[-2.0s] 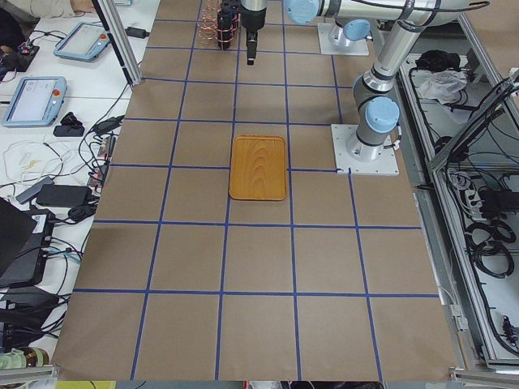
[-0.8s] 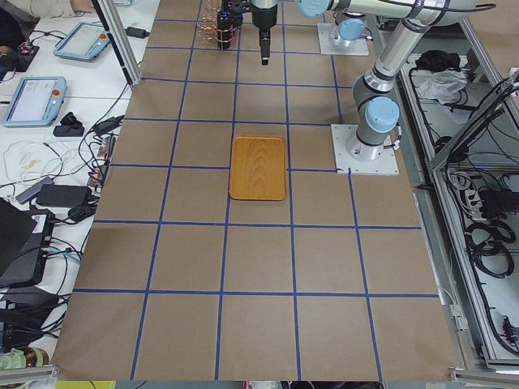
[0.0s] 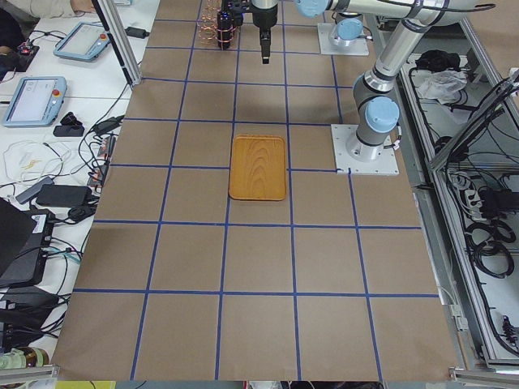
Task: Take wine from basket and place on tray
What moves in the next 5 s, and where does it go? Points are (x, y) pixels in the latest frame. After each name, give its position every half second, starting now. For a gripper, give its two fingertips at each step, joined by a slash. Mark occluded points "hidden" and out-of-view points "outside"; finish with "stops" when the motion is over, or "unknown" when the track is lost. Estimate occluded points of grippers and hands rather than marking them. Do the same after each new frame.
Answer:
dark wine bottle: (229, 18) (229, 18) (229, 18) (228, 12) (231, 10) (241, 26) (251, 42) (259, 56) (262, 68) (266, 79) (271, 80)
left black gripper: outside outside outside outside outside outside outside (259, 36)/(259, 32) (262, 47)/(262, 43) (265, 58)/(265, 54) (270, 59)/(270, 55)

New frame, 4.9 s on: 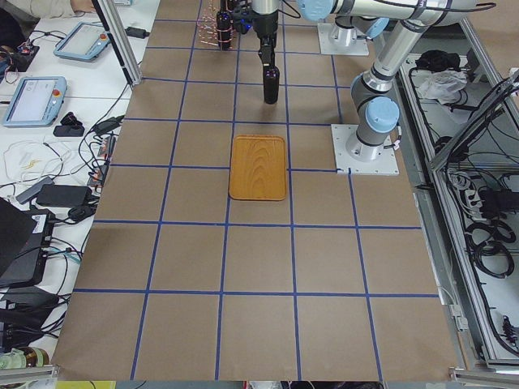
right black gripper: (267, 69)/(267, 60) (266, 68)/(266, 59) (266, 67)/(266, 58) (270, 60)/(269, 51) (275, 51)/(274, 42) (275, 57)/(273, 49) (275, 64)/(271, 56) (276, 65)/(270, 60) (275, 65)/(270, 60) stops

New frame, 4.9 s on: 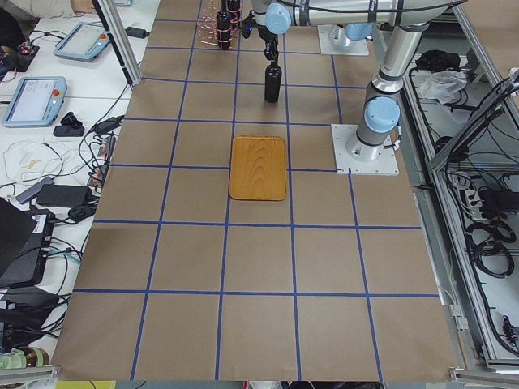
dark wine bottle: (272, 79) (258, 84) (246, 102) (243, 122) (248, 135) (254, 148) stops
right black gripper: (275, 62)/(271, 58) (261, 64)/(258, 60) (248, 81)/(246, 76) (244, 102)/(241, 97) (249, 116)/(246, 111) (254, 130)/(250, 126) (255, 122)/(251, 116) (255, 112)/(251, 105) (259, 85)/(256, 77) (264, 50)/(264, 42) (264, 50)/(264, 42)

